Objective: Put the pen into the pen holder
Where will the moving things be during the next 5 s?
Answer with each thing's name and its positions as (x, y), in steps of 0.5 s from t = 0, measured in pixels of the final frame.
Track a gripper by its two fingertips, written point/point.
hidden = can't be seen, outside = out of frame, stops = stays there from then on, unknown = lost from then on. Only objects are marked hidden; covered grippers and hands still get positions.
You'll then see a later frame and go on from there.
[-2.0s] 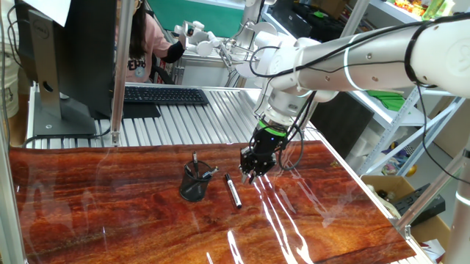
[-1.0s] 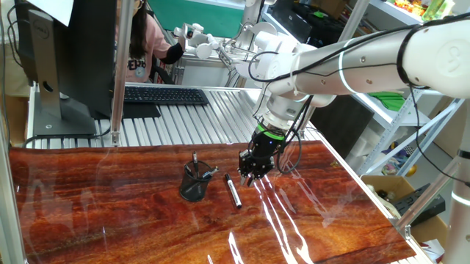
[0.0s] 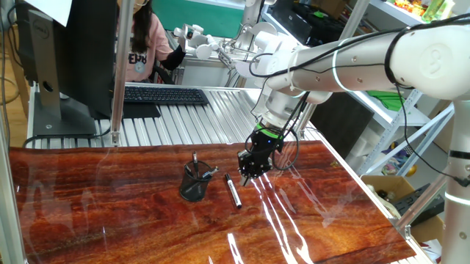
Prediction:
gripper: (242, 187)/(244, 187) (243, 187)/(243, 187) (243, 188)/(243, 188) (243, 187)/(243, 187) (243, 187)/(243, 187) (244, 188)/(244, 188) (241, 187)/(242, 187) (236, 189)/(241, 190) (234, 190)/(239, 191) (232, 194)/(238, 195) (233, 195)/(239, 197)

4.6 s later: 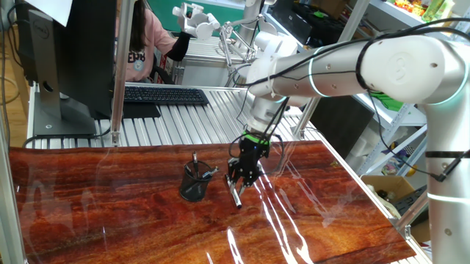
gripper: (232, 195)/(238, 196) (234, 195)/(239, 197) (235, 196)/(240, 197) (234, 196)/(240, 197) (235, 194)/(241, 196) (234, 189)/(239, 191) (230, 187)/(236, 188) (230, 185)/(235, 186) stops

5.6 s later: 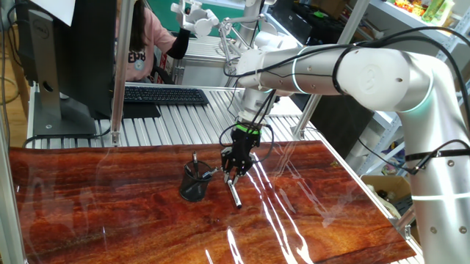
gripper: (226, 185)/(232, 186) (226, 184)/(231, 185) (227, 184)/(232, 185) (227, 180)/(232, 181) (226, 180)/(231, 181) (226, 180)/(231, 181) (226, 181)/(231, 182) (227, 181)/(231, 182) (229, 181)/(233, 181) (233, 179)/(237, 180) (237, 176)/(240, 176)

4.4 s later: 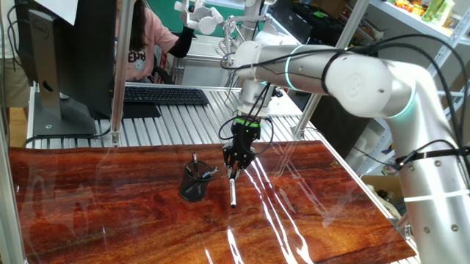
black and white marker pen: (233, 189) (236, 187) (240, 186) (241, 183) stops
gripper: (231, 179)/(235, 180) (237, 179)/(240, 179) (237, 174)/(241, 175) (239, 169)/(243, 170) stops

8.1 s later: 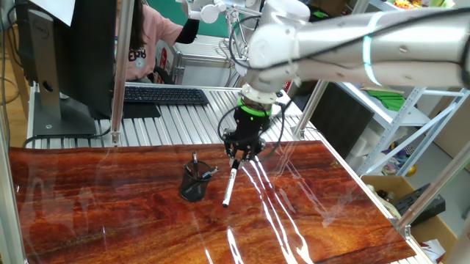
black and white marker pen: (231, 184) (233, 184) (235, 184) (238, 184) (240, 184) (242, 184) (245, 184) (247, 184) (250, 183) stops
gripper: (232, 168)/(236, 169) (232, 169)/(237, 170) (233, 168)/(237, 169) (234, 167)/(238, 168) (236, 166)/(240, 167) (240, 167)/(244, 167) (244, 168)/(247, 168) stops

